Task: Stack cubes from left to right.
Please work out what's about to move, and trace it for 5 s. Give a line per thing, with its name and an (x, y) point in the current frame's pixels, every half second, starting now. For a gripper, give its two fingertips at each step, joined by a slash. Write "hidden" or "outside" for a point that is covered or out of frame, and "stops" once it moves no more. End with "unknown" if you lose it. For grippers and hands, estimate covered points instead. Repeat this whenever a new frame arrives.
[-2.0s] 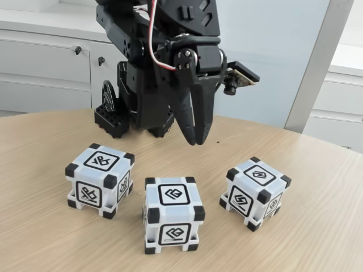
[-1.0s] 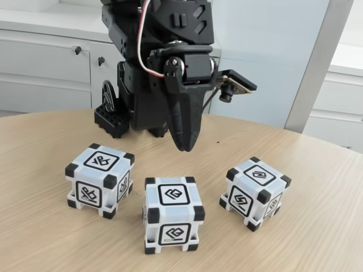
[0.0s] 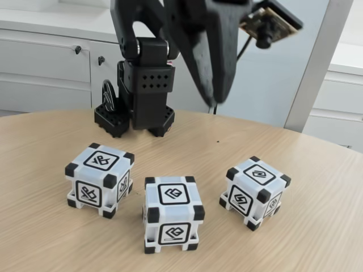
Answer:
white cube with interlocking S-shaped symbol: (255, 193) (255, 193) (255, 193) (255, 193) (254, 192) (248, 188) (255, 170) (254, 99) (98, 82) (100, 108) (83, 117)
black robot gripper: (211, 106)/(220, 103) (198, 151)/(254, 181) (223, 158)/(298, 190) (226, 169)/(305, 205) (232, 166)/(304, 202) (229, 166)/(277, 203) (233, 152)/(277, 181) (222, 93)/(276, 89) (110, 79)/(97, 77) (108, 103)/(94, 115) (95, 107)/(71, 130)

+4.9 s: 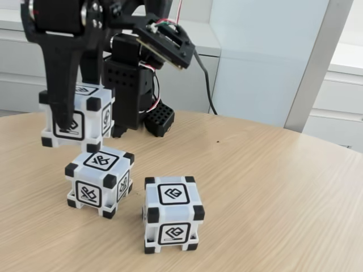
white cube with interlocking S-shaped symbol: (78, 116) (104, 122) (99, 126) (97, 128) (99, 130) (102, 131) (102, 136) (103, 142) stops
white cube with heart-like symbol: (174, 214) (174, 214) (174, 214) (174, 214) (174, 214) (174, 214) (174, 214) (174, 214) (174, 214) (174, 214) (175, 202)
black robot gripper: (91, 106)/(64, 129) (111, 112)/(98, 135) (108, 115)/(91, 139) (107, 118)/(88, 142) (108, 119)/(91, 143) (109, 119)/(94, 144) (128, 119)/(135, 145) (152, 118)/(185, 146) (180, 130)/(223, 159) (177, 160)/(199, 221) (172, 164)/(184, 215)

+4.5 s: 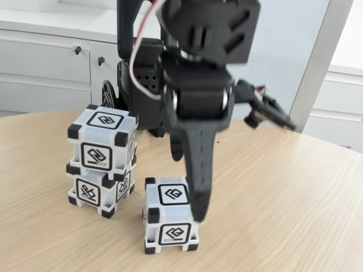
white cube with heart-like symbol: (174, 214) (175, 202) (176, 190) (188, 138) (194, 75) (154, 65) (125, 61) (113, 61) (100, 51) (87, 41) (87, 36)
black robot gripper: (177, 160)/(199, 221) (172, 164)/(184, 215) (167, 167)/(169, 209) (166, 129)/(177, 147) (163, 75)/(185, 68) (137, 67)/(138, 59) (118, 64)/(104, 58) (109, 63)/(89, 59) (97, 54)/(72, 45) (85, 45)/(55, 31) (85, 39)/(57, 24)

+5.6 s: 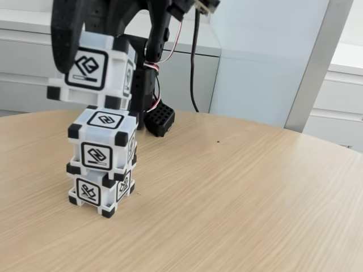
white cube with heart-like symbol: (93, 70) (94, 71) (95, 55) (100, 52) (104, 57) (104, 75) (103, 83) (93, 101) stops
black robot gripper: (92, 69)/(64, 73) (93, 70)/(67, 74) (93, 57)/(69, 53) (97, 55)/(76, 49) (101, 59)/(81, 55) (101, 73)/(79, 76) (100, 79)/(79, 86) (100, 79)/(77, 84) (101, 63)/(76, 55) (137, 45)/(135, 33) (180, 46)/(186, 40)

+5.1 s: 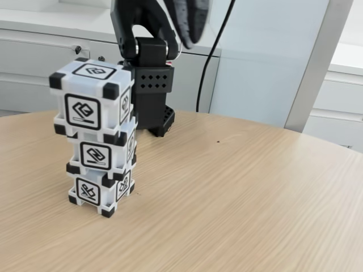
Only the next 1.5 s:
black robot gripper: (189, 48)/(195, 42) (187, 104)/(195, 101) (179, 141)/(187, 140) (178, 143)/(185, 143)

